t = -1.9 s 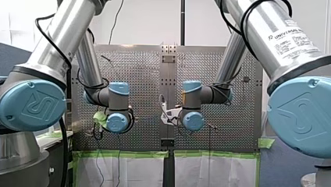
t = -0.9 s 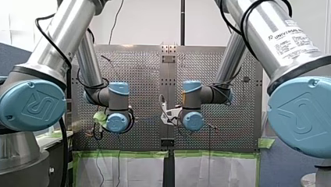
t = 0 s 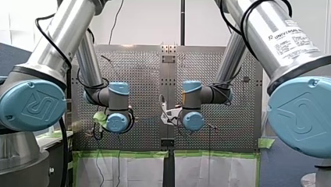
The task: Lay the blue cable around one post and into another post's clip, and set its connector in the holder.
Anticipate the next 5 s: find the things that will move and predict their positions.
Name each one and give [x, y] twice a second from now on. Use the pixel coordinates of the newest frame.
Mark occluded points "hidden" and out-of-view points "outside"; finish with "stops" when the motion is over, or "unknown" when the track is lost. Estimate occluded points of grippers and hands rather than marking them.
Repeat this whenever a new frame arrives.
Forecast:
thin blue cable: [121, 146] [121, 146] [121, 146] [121, 147] [120, 148] [120, 150] [125, 146] [130, 139] [132, 130] [130, 123] [128, 116]
robot's left gripper: [130, 114] [130, 114] [130, 113] [130, 113] [131, 123] [128, 134] [136, 128] [132, 117] [135, 99] [136, 80] [133, 64]
robot's right gripper: [179, 111] [179, 111] [179, 111] [179, 118] [180, 118] [180, 118] [180, 108] [178, 85] [178, 64] [179, 55] [177, 60]

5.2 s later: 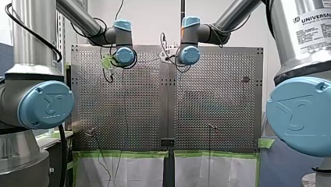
thin blue cable: [127, 114] [118, 107] [108, 99] [103, 95] [103, 94] [102, 93] [102, 94] [102, 95] [103, 97] [106, 97] [111, 95]
robot's left gripper: [129, 58] [117, 45] [106, 33] [101, 36] [96, 45] [93, 45] [95, 46] [94, 56] [94, 65] [95, 67] [97, 67]
robot's right gripper: [177, 57] [176, 54] [171, 49] [167, 41] [163, 37] [161, 39] [160, 36] [161, 40] [169, 48] [184, 62] [201, 69]

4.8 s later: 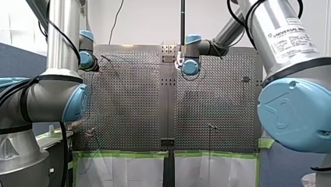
thin blue cable: [109, 96] [115, 93] [122, 90] [125, 90] [128, 91] [133, 92] [138, 94] [141, 92] [141, 92] [140, 95] [139, 99]
robot's right gripper: [196, 65] [209, 73] [225, 80] [227, 86] [230, 92] [242, 107] [250, 123] [258, 119] [259, 115] [252, 122] [241, 135]

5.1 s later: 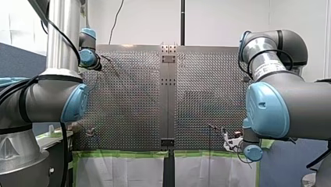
robot's left gripper: [99, 67] [99, 67] [97, 67] [97, 66] [99, 61] [99, 61] [99, 59] [100, 61] [100, 60] [95, 52] [90, 42]
robot's right gripper: [239, 137] [233, 138] [233, 138] [228, 138] [224, 139] stops

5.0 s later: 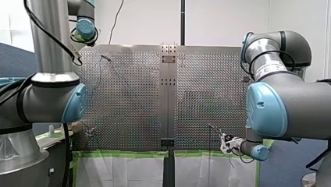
robot's left gripper: [90, 42] [93, 28] [95, 21] [93, 28] [98, 29] [101, 31] [98, 34] stops

